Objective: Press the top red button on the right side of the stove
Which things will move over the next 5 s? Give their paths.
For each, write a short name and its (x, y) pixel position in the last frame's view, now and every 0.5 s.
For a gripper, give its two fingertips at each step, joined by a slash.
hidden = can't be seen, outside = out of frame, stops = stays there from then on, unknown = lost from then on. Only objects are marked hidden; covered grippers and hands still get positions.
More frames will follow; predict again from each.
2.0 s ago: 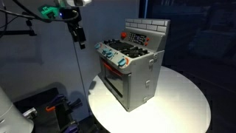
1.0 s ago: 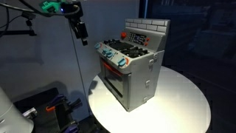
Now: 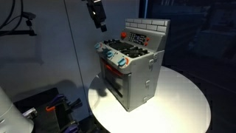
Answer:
robot gripper: (98, 28)/(104, 31) (112, 28)/(119, 31) (121, 30)/(128, 33) (122, 30)/(129, 33) (124, 31)/(132, 34) (131, 31)/(139, 36) (138, 34)/(145, 39) (141, 35)/(149, 41) (143, 37)/(150, 42) (144, 38)/(151, 43) (145, 38)/(152, 43)

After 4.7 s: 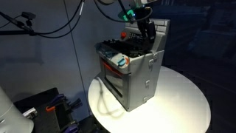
robot gripper: (145, 38)/(152, 43) (145, 39)/(153, 44) (146, 39)/(153, 44) (146, 40)/(153, 45) (146, 40)/(154, 45) (147, 40)/(154, 45) (148, 41)/(155, 46) (148, 40)/(155, 46) (147, 40)/(155, 46) (144, 39)/(152, 45) (136, 38)/(145, 42)

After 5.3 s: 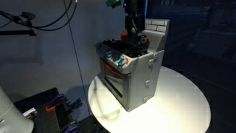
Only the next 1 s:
robot gripper: (130, 37)/(139, 41) (117, 26)/(126, 27) (111, 17)/(121, 17)

